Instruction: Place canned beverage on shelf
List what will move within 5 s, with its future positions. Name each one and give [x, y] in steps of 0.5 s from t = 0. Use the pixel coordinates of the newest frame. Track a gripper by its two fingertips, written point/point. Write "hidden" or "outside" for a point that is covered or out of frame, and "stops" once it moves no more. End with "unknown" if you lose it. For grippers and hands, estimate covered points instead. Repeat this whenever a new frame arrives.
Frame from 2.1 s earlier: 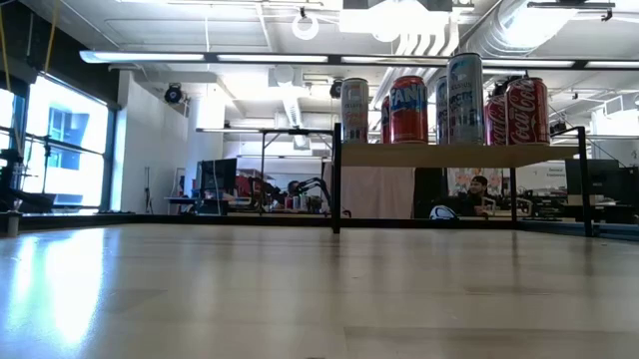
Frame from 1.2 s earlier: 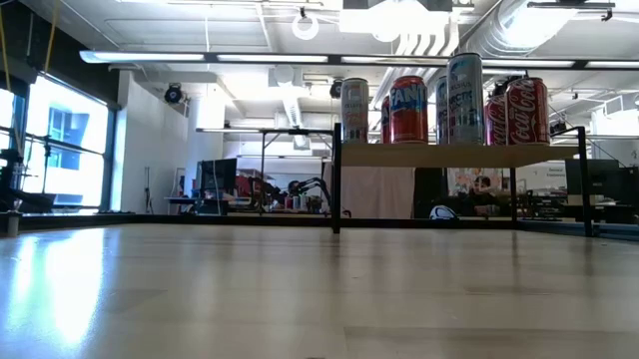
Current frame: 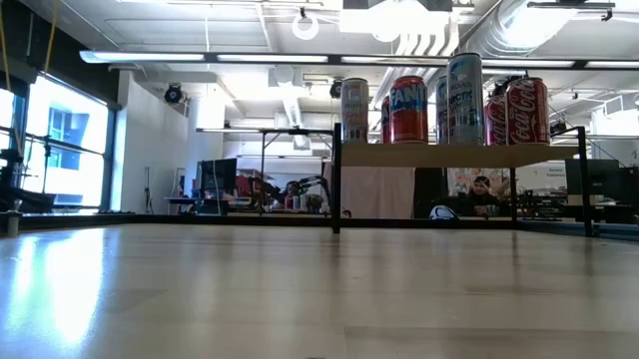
white and orange Celsius can: hidden hidden hidden hidden hidden hidden hidden [223, 100] [326, 127] [312, 153] [297, 174]
robot's left gripper: outside outside outside outside outside outside outside [264, 29]/[217, 1] [343, 77]/[311, 69] [324, 110]/[295, 106] [314, 132]/[286, 124]

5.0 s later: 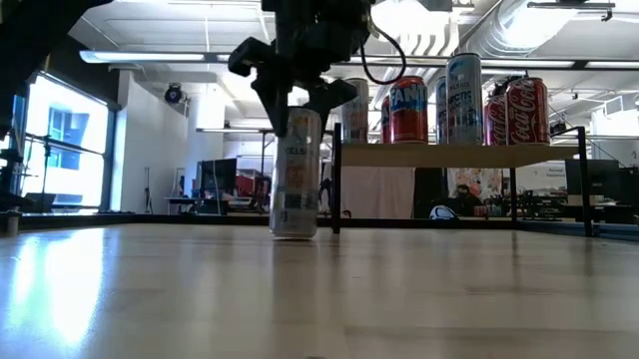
white and orange Celsius can: [297, 174] [316, 172] [303, 172] [307, 172] stops
robot's left gripper: [314, 132]/[286, 124] [330, 129]/[305, 120] [317, 128]/[282, 120] [321, 128]/[285, 124] [330, 126]/[295, 123] [333, 125]/[293, 121] [335, 97]/[285, 87] outside outside outside outside

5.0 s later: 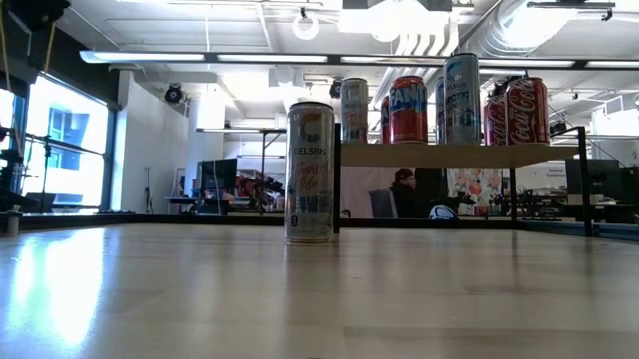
robot's left gripper: outside [59, 43]/outside [64, 71]/[28, 13] stops
robot's right gripper: outside outside/[595, 57] [406, 32]/[479, 98] [346, 50]/[395, 103] [309, 5]/[337, 59] [303, 25]/[331, 73] [299, 44]/[334, 90] [304, 69]/[347, 106] [310, 38]/[357, 86] [308, 33]/[366, 72] [284, 103]/[355, 121]

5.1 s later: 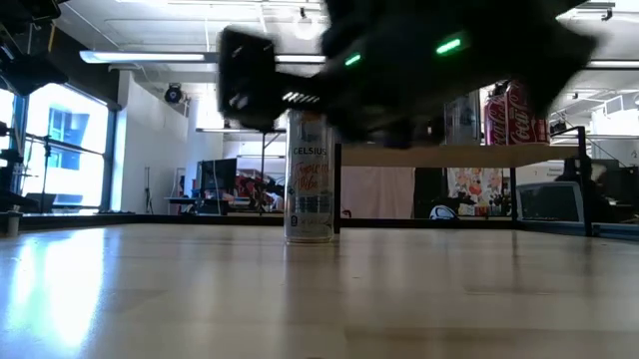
white and orange Celsius can: [310, 173] [310, 173] [310, 173] [310, 173] [310, 173] [303, 119] [348, 71] [363, 66] [359, 85] [357, 93] [357, 96]
robot's right gripper: [263, 115]/[337, 128] [248, 126]/[318, 139] [264, 142]/[332, 151] [279, 156]/[337, 169] [286, 171]/[321, 182] [277, 127]/[312, 132] [340, 56]/[369, 66] [351, 76]/[378, 83] [342, 92]/[368, 96] [344, 99]/[370, 102] [346, 105]/[372, 109]

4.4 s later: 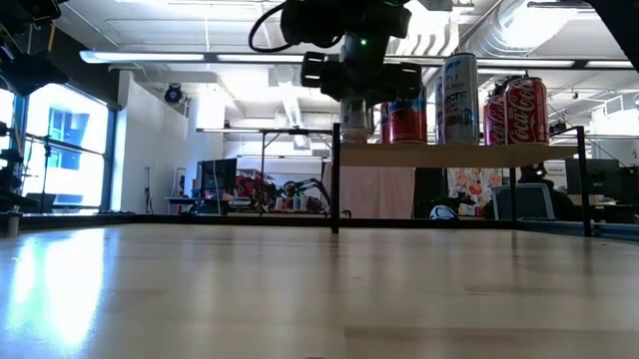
robot's right gripper: [343, 98]/[369, 102] [347, 103]/[373, 106] [345, 108]/[370, 111] [342, 112]/[372, 116] [338, 113]/[373, 115] [335, 115]/[379, 117] [339, 116]/[388, 118] [378, 51]/[440, 69] outside outside/[518, 38] [542, 26]/[540, 96]

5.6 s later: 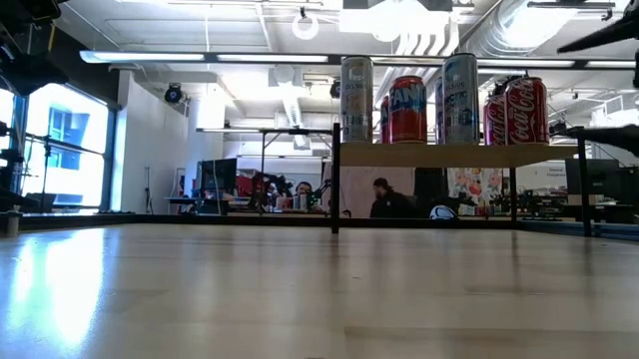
robot's left gripper: [65, 71]/[28, 13] [65, 71]/[28, 13] [65, 71]/[28, 13] [65, 71]/[28, 13] [65, 71]/[28, 13] [65, 71]/[28, 13] [65, 71]/[28, 13] [65, 71]/[28, 13] [66, 71]/[28, 12] [103, 3]/outside outside
robot's right gripper: [561, 51]/[557, 128] outside outside outside [538, 52]/[505, 78] [495, 87]/[483, 111] [493, 93]/[482, 129] stops

